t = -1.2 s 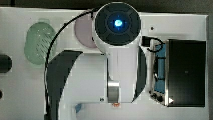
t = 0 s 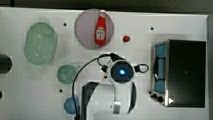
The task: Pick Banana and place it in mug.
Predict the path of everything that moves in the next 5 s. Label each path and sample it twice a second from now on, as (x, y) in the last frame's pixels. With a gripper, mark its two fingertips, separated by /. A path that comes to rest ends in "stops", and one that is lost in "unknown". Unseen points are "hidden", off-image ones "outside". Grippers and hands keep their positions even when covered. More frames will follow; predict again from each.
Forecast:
yellow peeled banana: (110, 75) (110, 75) hidden hidden hidden (118, 61) hidden hidden (69, 76) stops
gripper: (120, 80)/(106, 72) (117, 77)/(103, 74) (116, 77)/(103, 75) (113, 76)/(107, 75) (113, 73)/(107, 72) (119, 72)/(112, 71) (107, 73)/(98, 72) (76, 85)/(68, 82) (62, 80)/(55, 77) (66, 80)/(59, 77) (72, 78)/(59, 70)

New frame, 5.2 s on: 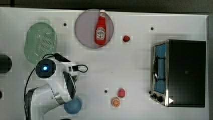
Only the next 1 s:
gripper: (70, 79)/(58, 71) (75, 73)/(61, 62) (100, 74)/(86, 56)

